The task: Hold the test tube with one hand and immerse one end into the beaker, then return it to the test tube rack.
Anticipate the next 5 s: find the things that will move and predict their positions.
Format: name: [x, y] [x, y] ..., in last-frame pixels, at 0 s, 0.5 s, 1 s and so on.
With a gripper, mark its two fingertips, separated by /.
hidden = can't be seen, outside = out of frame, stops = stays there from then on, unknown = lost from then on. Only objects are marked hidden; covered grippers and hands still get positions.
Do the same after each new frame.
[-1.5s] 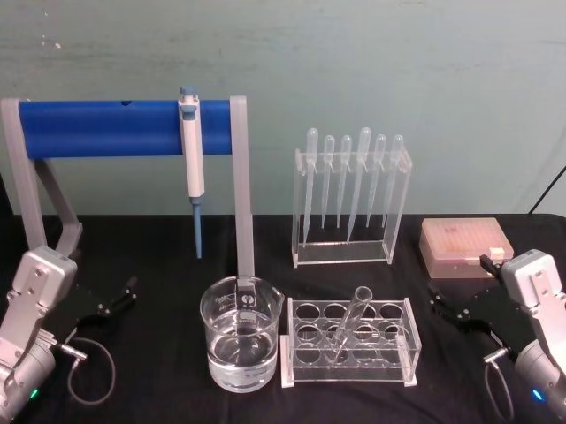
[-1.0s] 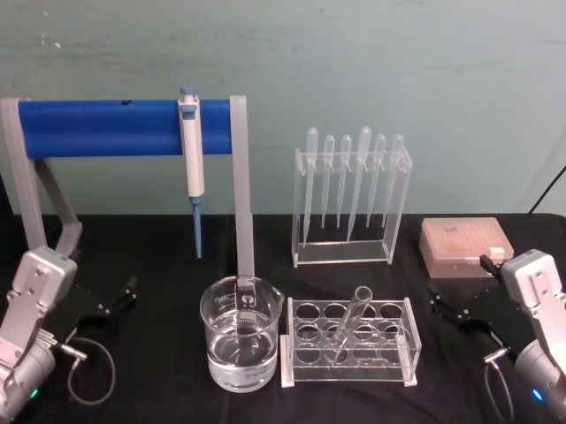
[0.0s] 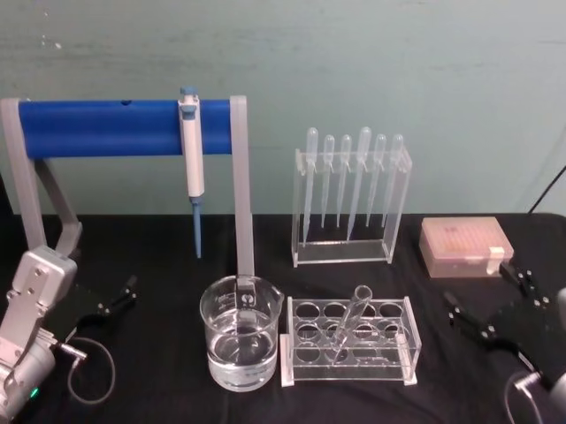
glass test tube: [348, 326] [348, 326] [348, 326] [348, 326] [348, 326] [348, 326] [348, 326] [349, 324] [349, 324] [352, 307] [354, 285]
robot's right gripper: [450, 302]/[502, 272] [423, 372]/[464, 325] [370, 349]/[403, 299] [342, 347]/[371, 296] [333, 338]/[362, 289] [323, 334]/[351, 287] [326, 326]/[345, 293] [335, 316]/[341, 304] [335, 315]/[341, 304] [336, 299]/[342, 287] [337, 276]/[343, 265]

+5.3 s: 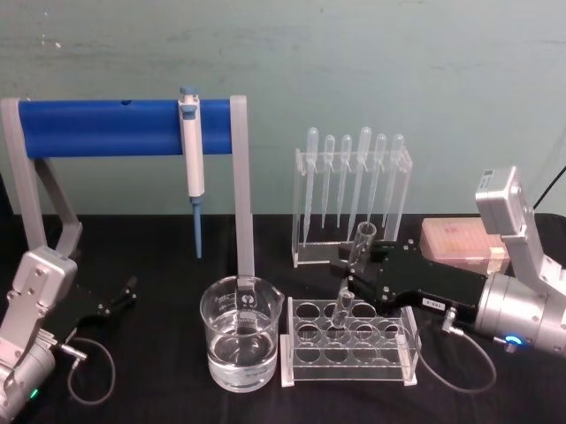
glass test tube: [352, 275] [351, 259] [324, 232] [291, 228] [256, 229] [245, 250] [244, 277] [244, 295] stops
robot's right gripper: [335, 266]/[341, 254] [333, 249]/[340, 237] [313, 222]/[320, 210] [255, 204]/[262, 192] [225, 215]/[231, 203] [226, 239]/[231, 227] [226, 269]/[231, 257] [225, 289]/[230, 277] stops

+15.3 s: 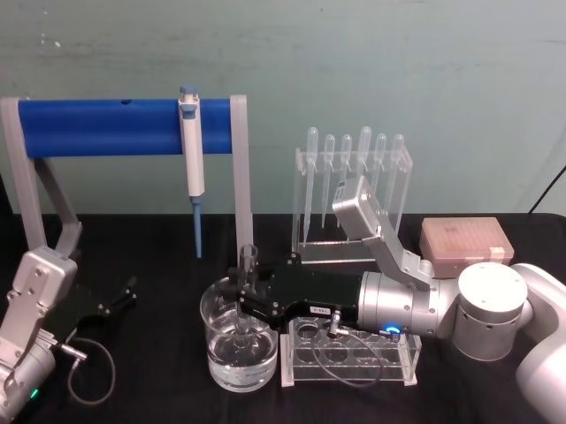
glass test tube: [244, 297] [245, 295] [238, 281] [255, 263] [272, 245] [312, 265] [348, 285] [357, 294] [352, 301] [346, 307] [343, 315]
robot's right gripper: [226, 290]/[231, 278] [226, 288]/[231, 276] [218, 273]/[223, 260] [224, 246]/[230, 233] [252, 237]/[258, 224] [290, 255]/[297, 240] [333, 280]/[340, 267] [343, 278]/[350, 265] [336, 272]/[343, 260] [330, 284]/[337, 272] [326, 308]/[333, 296]

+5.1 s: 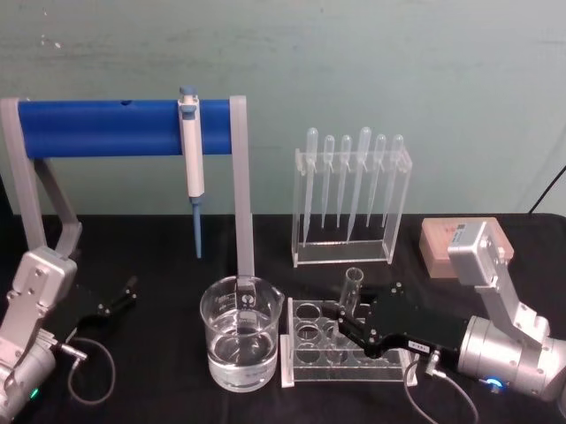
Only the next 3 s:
robot's right gripper: [327, 308]/[333, 296] [324, 309]/[334, 291] [313, 301]/[338, 257] [335, 250]/[380, 201] [381, 246]/[435, 227] [360, 256]/[409, 241] [361, 256]/[410, 241]

